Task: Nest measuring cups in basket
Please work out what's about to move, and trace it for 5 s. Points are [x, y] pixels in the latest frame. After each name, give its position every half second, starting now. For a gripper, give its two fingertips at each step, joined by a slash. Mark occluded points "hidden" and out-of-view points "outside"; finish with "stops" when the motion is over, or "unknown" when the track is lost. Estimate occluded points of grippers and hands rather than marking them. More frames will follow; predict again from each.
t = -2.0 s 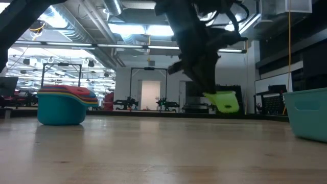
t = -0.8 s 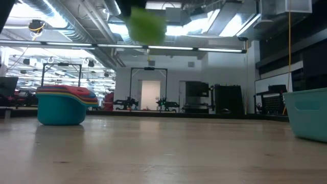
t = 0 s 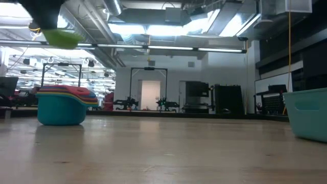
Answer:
small lime green measuring cup: [62, 39] [69, 69] [71, 75] [71, 80] [72, 85] [73, 88] stops
robot's left gripper: [53, 37]/[53, 37] [57, 64]/[57, 64] [59, 69]/[59, 69] [56, 70]/[57, 70] [53, 73]/[58, 74] [46, 74]/[60, 74] [44, 74]/[58, 75] [42, 74]/[61, 75] [39, 73]/[63, 73] [38, 26]/[72, 0] [19, 54]/[54, 26]

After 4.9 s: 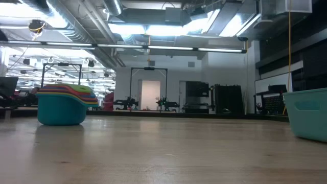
small lime green measuring cup: [73, 88] [73, 88] [73, 88] [73, 88] [76, 88] [80, 88] stops
robot's left gripper: [11, 39]/[49, 10] [54, 95]/[81, 69] [71, 100]/[95, 77] [83, 116]/[106, 95] [91, 111]/[112, 91] [94, 105]/[114, 84] [86, 106]/[107, 84] stops
robot's right gripper: outside outside outside outside outside outside outside [221, 12]/[218, 14] [161, 58]/[160, 59] [133, 90]/[135, 89] [113, 116]/[116, 114]

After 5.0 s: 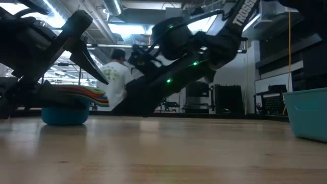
stack of colorful measuring cups: [69, 104] [69, 104] [74, 105] [81, 104] [81, 104] [83, 104] [85, 105] [85, 105] [86, 105] stops
robot's left gripper: [87, 106]/[108, 84] [90, 107]/[111, 85] [89, 109]/[111, 88] [89, 108]/[111, 88] [89, 108]/[110, 88] [89, 108]/[110, 88] [91, 110]/[113, 91] [93, 112]/[114, 94] [95, 110]/[111, 96] [95, 108]/[107, 98] [96, 107]/[105, 99]
robot's right gripper: [113, 116]/[116, 114] [97, 121]/[100, 119] [88, 119]/[91, 117] [80, 115]/[83, 112] [79, 116]/[82, 112] [85, 66]/[86, 65] outside outside outside [195, 3]/[191, 6] [221, 46]/[219, 49]

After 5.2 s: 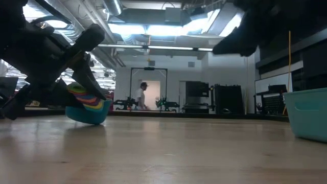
small lime green measuring cup: [80, 88] [92, 87] [104, 86] [121, 75] [135, 61] hidden hidden hidden hidden hidden hidden
stack of colorful measuring cups: [88, 104] [93, 102] [98, 100] [112, 91] [142, 60] [163, 32] hidden [205, 2] [223, 5] [298, 7] [316, 35]
robot's left gripper: [96, 107]/[106, 99] [104, 104]/[112, 96] [106, 103]/[111, 98] [117, 95]/[122, 90] [150, 54]/[155, 45] outside outside outside outside outside outside
robot's right gripper: [214, 55]/[212, 58] [199, 83]/[199, 85] [198, 81]/[198, 82] [210, 67]/[208, 69] [231, 60]/[228, 62] [258, 48]/[252, 53] [284, 42]/[275, 51] [283, 25]/[273, 36] [287, 25]/[277, 37] [307, 35]/[297, 45] [315, 27]/[304, 35]

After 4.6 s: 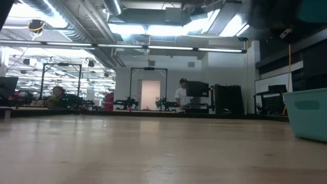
stack of colorful measuring cups: [316, 7] [316, 42] [319, 66] [323, 79] [319, 82] stops
robot's right gripper: [305, 32]/[295, 41] [315, 27]/[304, 35] stops

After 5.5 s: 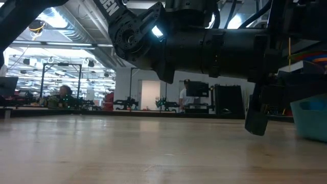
light teal plastic basket: [311, 114] [314, 114] [317, 114] stops
robot's left gripper: outside outside outside outside outside outside outside outside [307, 6]/outside [235, 26]/[252, 3] [218, 37]/[236, 19]
robot's right gripper: [315, 26]/[304, 35] [315, 26]/[304, 35] [315, 26]/[304, 35] [315, 26]/[304, 35] [315, 26]/[304, 35] [315, 26]/[304, 35] [315, 26]/[304, 35] [315, 26]/[304, 35] [314, 25]/[303, 34] outside/[319, 4] outside

